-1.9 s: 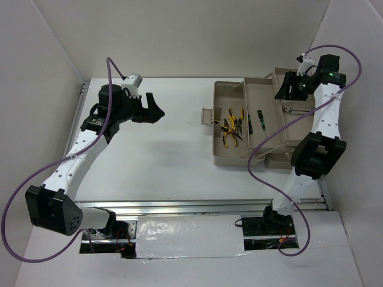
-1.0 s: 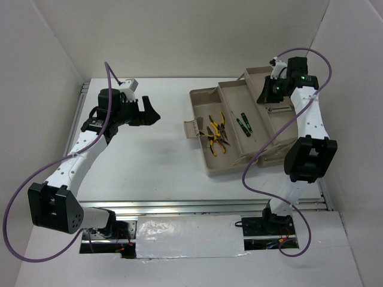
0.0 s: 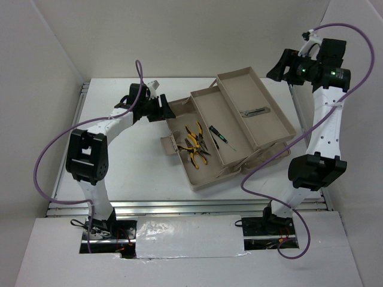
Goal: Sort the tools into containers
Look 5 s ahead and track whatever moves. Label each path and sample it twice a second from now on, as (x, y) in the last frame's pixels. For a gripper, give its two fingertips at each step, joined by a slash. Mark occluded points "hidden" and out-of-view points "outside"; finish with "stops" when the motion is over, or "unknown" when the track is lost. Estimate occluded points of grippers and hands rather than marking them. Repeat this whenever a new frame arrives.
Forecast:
beige toolbox with translucent lid: (229, 128) (230, 127) (229, 127) (224, 127) (219, 126) (219, 124) (218, 123) (218, 123) (218, 123) (218, 123) (215, 123)
robot's left gripper: (164, 119)/(174, 116) (165, 111)/(176, 108) (140, 109)/(155, 106) (150, 141)/(165, 140) (155, 146)/(169, 143) (157, 145)/(171, 142) (164, 140)/(175, 138) (157, 128)/(168, 127) (148, 117)/(159, 116) (155, 123)/(164, 121) (159, 121)/(160, 121)
robot's right gripper: (266, 75)/(279, 78) (271, 94)/(284, 96) (270, 106)/(272, 106) (267, 107)/(267, 107) (259, 103)/(259, 103) (255, 97)/(255, 97) (256, 94)/(256, 94) (261, 94)/(261, 94) (263, 94)/(263, 94) (263, 94)/(263, 94) (262, 99)/(262, 99)

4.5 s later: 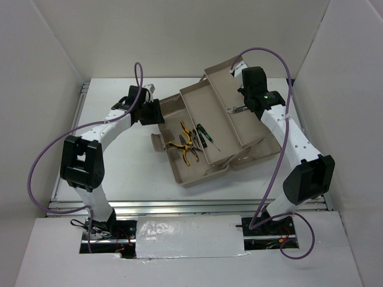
beige toolbox with translucent lid: (218, 123) (215, 123) (211, 124) (207, 127) (203, 130) (202, 127) (203, 123) (204, 119) (202, 113) (198, 110) (197, 110)
robot's left gripper: (155, 123)/(164, 121) (159, 121)/(160, 121) (151, 124)/(152, 124) (149, 125)/(150, 125) (149, 127)/(150, 127) (149, 126)/(149, 125) (154, 122)/(156, 121) (155, 121)/(163, 114) (157, 118)/(165, 108) (140, 95)/(143, 87) (161, 77)/(161, 70)
robot's right gripper: (263, 94)/(263, 94) (262, 99)/(262, 99) (254, 97)/(254, 97) (244, 100)/(244, 100) (232, 105)/(232, 105) (224, 104)/(225, 104) (221, 103)/(221, 103) (217, 103)/(217, 103) (214, 98)/(214, 97) (207, 93)/(207, 93) (207, 94)/(207, 94)

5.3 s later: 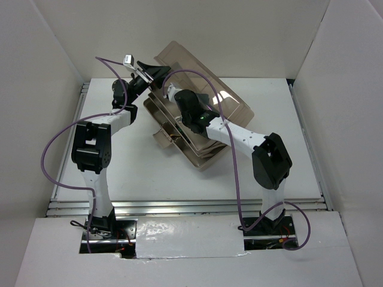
beige toolbox with translucent lid: (197, 110) (197, 111) (196, 111) (196, 111) (196, 111) (196, 111) (195, 111) (189, 116) (183, 121) (179, 128) (178, 134)
robot's left gripper: (171, 73)/(169, 67) (175, 70)/(174, 68) (175, 68)/(174, 67) (175, 68)/(175, 66) (176, 65)/(176, 64) (177, 66)/(176, 64) (176, 68)/(175, 66) (168, 76)/(168, 75) (158, 87)/(158, 86) (152, 109)/(154, 105) (134, 136)/(138, 141)
robot's right gripper: (207, 95)/(207, 95) (210, 103)/(214, 91) (209, 104)/(213, 89) (204, 102)/(208, 90) (203, 98)/(208, 85) (200, 98)/(205, 85) (194, 104)/(202, 89) (186, 96)/(201, 81) (186, 93)/(203, 77) (192, 92)/(208, 77) (200, 93)/(216, 78)

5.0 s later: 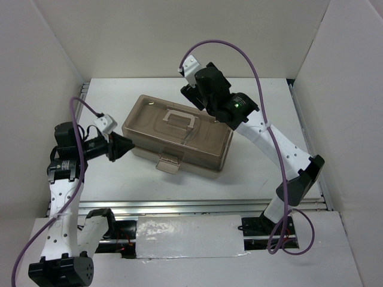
beige toolbox with translucent lid: (178, 134) (178, 134) (186, 128) (189, 126) (188, 126) (188, 126) (188, 126) (191, 126) stops
robot's left gripper: (132, 140)/(135, 144) (122, 153)/(122, 153) (146, 132)/(146, 132) (148, 95)/(154, 92) (129, 122)/(136, 118) (143, 144)/(149, 140) (154, 139)/(159, 135) (157, 132)/(162, 130) (163, 136)/(164, 131) (165, 138)/(164, 127) (165, 137)/(164, 125)
robot's right gripper: (201, 94)/(218, 79) (213, 103)/(228, 91) (214, 111)/(229, 101) (215, 126)/(230, 114) (207, 108)/(223, 101) (202, 114)/(217, 109) (200, 115)/(215, 110) (203, 116)/(213, 113) stops

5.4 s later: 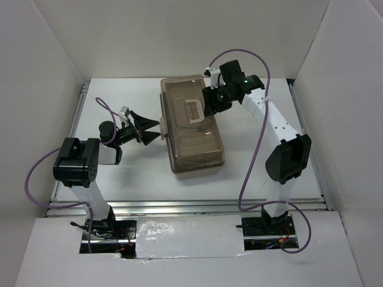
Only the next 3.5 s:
robot's left gripper: (160, 133)/(159, 122) (160, 130)/(159, 122) (163, 127)/(162, 122) (161, 128)/(161, 125) (161, 127)/(161, 125) (162, 130)/(162, 128) (165, 138)/(165, 134) (133, 90)/(146, 93)
robot's right gripper: (205, 116)/(213, 113) (205, 116)/(213, 113) (205, 116)/(213, 112) (205, 116)/(213, 112) (205, 116)/(213, 112) (205, 116)/(213, 112) (206, 115)/(213, 112) (218, 104)/(236, 98)

